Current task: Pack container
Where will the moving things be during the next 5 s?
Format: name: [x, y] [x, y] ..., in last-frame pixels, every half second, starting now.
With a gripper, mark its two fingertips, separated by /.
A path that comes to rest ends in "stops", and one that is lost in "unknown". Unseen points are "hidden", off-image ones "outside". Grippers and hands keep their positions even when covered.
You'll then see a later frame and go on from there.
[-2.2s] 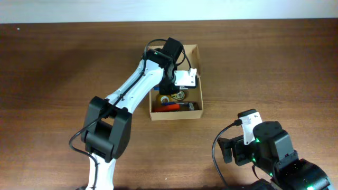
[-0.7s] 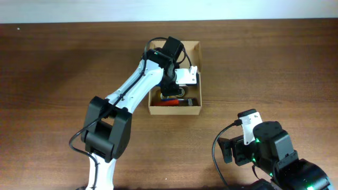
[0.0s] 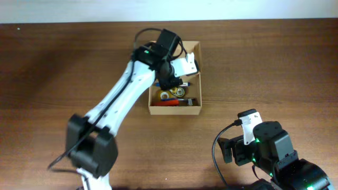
cardboard box with hinged lid: [175, 78] [175, 78] [175, 78] [175, 78] [175, 78] [175, 78] [175, 77] [175, 78] [175, 82] [174, 86] [173, 94]
robot's left gripper: [175, 74]/[179, 85] [151, 57]/[157, 64] [133, 55]/[136, 57] [136, 53]/[136, 53] [138, 50]/[138, 50] [147, 59]/[147, 59] [158, 53]/[158, 53] [161, 50]/[161, 50] [160, 39]/[160, 39] [155, 53]/[155, 53] [156, 70]/[156, 70]
robot's right gripper: [219, 140]/[246, 130] [217, 136]/[244, 126] [206, 125]/[232, 115] [207, 90]/[207, 90] [225, 70]/[225, 70] [209, 67]/[209, 67] [197, 66]/[197, 66] [193, 58]/[193, 58] [199, 57]/[199, 57] stops

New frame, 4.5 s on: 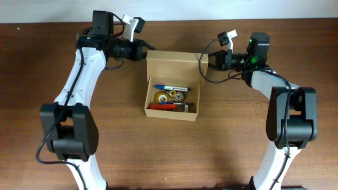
cardboard box with hinged lid: [174, 85] [173, 93] [173, 98] [173, 98] [173, 98] [173, 98] [174, 98] [175, 96] stops
robot's left gripper: [155, 52]/[155, 52] [156, 69]/[156, 69] [152, 70]/[152, 70] [148, 71]/[148, 71] [148, 85]/[148, 85] [152, 91]/[152, 91] [151, 98]/[151, 98] [153, 96]/[153, 96] [159, 98]/[159, 98] [151, 88]/[151, 88] [140, 108]/[140, 108]
robot's right gripper: [199, 60]/[199, 60] [199, 60]/[199, 60] [218, 40]/[218, 40] [227, 59]/[227, 59] [212, 72]/[212, 72] [194, 101]/[194, 101] [193, 103]/[193, 103] [195, 99]/[195, 99] [197, 94]/[197, 94] [211, 84]/[211, 84] [234, 123]/[234, 123]

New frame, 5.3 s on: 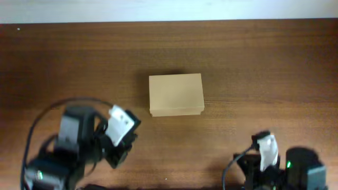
robot's left gripper: [136, 139]/[136, 139] [124, 145]/[147, 160] [124, 146]/[147, 159] [119, 137]/[144, 152] [108, 134]/[134, 143] [113, 138]/[137, 145] stops
robot's right gripper: [234, 157]/[234, 157] [222, 177]/[243, 164] [222, 177]/[243, 164] [222, 177]/[243, 164] [222, 177]/[242, 165] [222, 177]/[242, 165] [222, 177]/[242, 165] [222, 177]/[242, 165] [222, 174]/[243, 162] [213, 150]/[234, 134] [206, 153]/[225, 138]

